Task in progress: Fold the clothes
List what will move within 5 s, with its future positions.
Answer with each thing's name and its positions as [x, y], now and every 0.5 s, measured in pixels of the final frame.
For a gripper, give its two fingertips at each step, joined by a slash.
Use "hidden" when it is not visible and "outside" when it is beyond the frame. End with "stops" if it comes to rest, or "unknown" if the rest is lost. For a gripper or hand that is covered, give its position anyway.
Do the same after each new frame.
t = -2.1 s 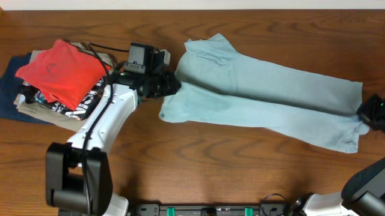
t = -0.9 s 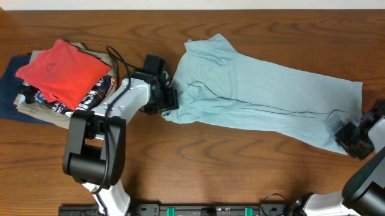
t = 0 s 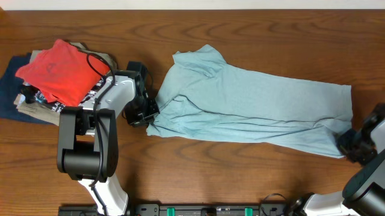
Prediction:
robot's left gripper: [151, 124]/[151, 124] [151, 123]/[151, 123] [151, 123]/[151, 123] [148, 129]/[148, 129] [135, 102]/[157, 91] [146, 61]/[167, 54] [163, 57]/[179, 53] [177, 56]/[179, 56] [179, 63]/[179, 63] [185, 64]/[185, 64] [176, 68]/[177, 68]
robot's right gripper: [344, 155]/[347, 158] [354, 121]/[365, 132] [343, 137]/[345, 138] [349, 145]/[353, 148] [355, 118]/[364, 128] [326, 103]/[339, 113] [322, 104]/[333, 113] [327, 102]/[335, 108] [341, 85]/[354, 93] [337, 86]/[349, 93] [341, 94]/[341, 94]

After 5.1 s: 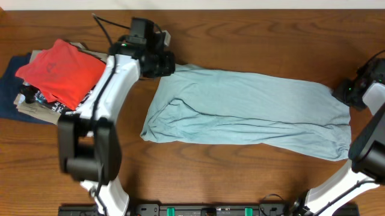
light blue t-shirt: [241, 110] [240, 118] [240, 118] [240, 118] [239, 118] [239, 118] [239, 118] [239, 121] [239, 125] stops
robot's left gripper: [173, 68]/[174, 68] [159, 90]/[159, 90] [154, 92]/[165, 91] [157, 107]/[173, 103] [166, 106]/[175, 103] [177, 99]/[178, 99] [174, 89]/[175, 89] [172, 112]/[173, 112] [161, 122]/[162, 122] [150, 112]/[150, 112] [142, 122]/[157, 118]
robot's right gripper: [341, 95]/[341, 95] [349, 116]/[349, 116] [349, 123]/[349, 123] [348, 125]/[348, 125] [348, 125]/[348, 125] [349, 124]/[349, 124] [349, 124]/[349, 124] [349, 124]/[349, 124] [351, 134]/[351, 134] [355, 142]/[355, 142] [341, 137]/[360, 154]

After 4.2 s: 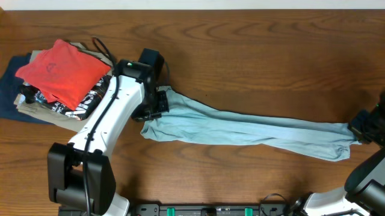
light blue t-shirt: [239, 127] [239, 127] [239, 127] [238, 127] [238, 126] [231, 124] [224, 124] [222, 124] [221, 124] [221, 124] [212, 123]
robot's left gripper: [155, 117]/[156, 117] [148, 118]/[152, 117] [142, 122]/[157, 118] [142, 122]/[157, 118] [142, 122]/[158, 117] [141, 122]/[159, 117] [141, 122]/[159, 116] [141, 122]/[159, 116] [139, 117]/[163, 112] [154, 120]/[176, 117] [168, 123]/[169, 123]
robot's right gripper: [359, 140]/[359, 140] [350, 144]/[352, 146] [342, 134]/[362, 151] [330, 142]/[344, 153] [346, 130]/[346, 130] [305, 120]/[305, 120] [269, 121]/[269, 121] [244, 122]/[260, 122] [245, 121]/[259, 121] [250, 123]/[261, 123] [269, 123]/[279, 124]

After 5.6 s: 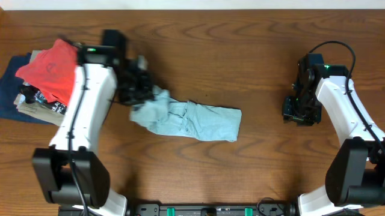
light blue t-shirt: [185, 118] [212, 122] [210, 121] [200, 116] [149, 91] [98, 65] [54, 68] [42, 81] stops
robot's left gripper: [152, 99]/[153, 99] [220, 114]/[241, 116] [170, 98]/[197, 95] [168, 117]/[193, 112] [186, 121]/[187, 120] [97, 55]/[98, 54] [8, 94]/[24, 74] [40, 84]/[59, 61] [107, 103]/[138, 95] [100, 111]/[135, 105] [84, 151]/[122, 149]
robot's right gripper: [286, 121]/[296, 124] [286, 122]/[296, 125] [276, 122]/[288, 124] [274, 121]/[285, 123] [274, 121]/[285, 123] [274, 121]/[285, 123] [274, 120]/[287, 122] [263, 107]/[288, 111] [278, 101]/[304, 109] [294, 104]/[326, 107] [290, 145]/[324, 147]

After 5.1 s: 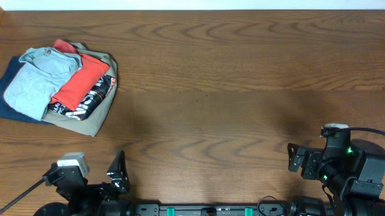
robot's left gripper: [84, 154]/[121, 152] [89, 168]/[125, 164] [89, 169]/[126, 166] [89, 169]/[126, 166] [89, 169]/[126, 166] [89, 169]/[125, 166] [88, 170]/[125, 166] [82, 160]/[120, 157] [90, 128]/[128, 129] [96, 116]/[131, 116] [103, 122]/[136, 122]
robot's right gripper: [290, 145]/[323, 148] [293, 129]/[329, 128] [289, 119]/[326, 115] [281, 122]/[314, 118] stops

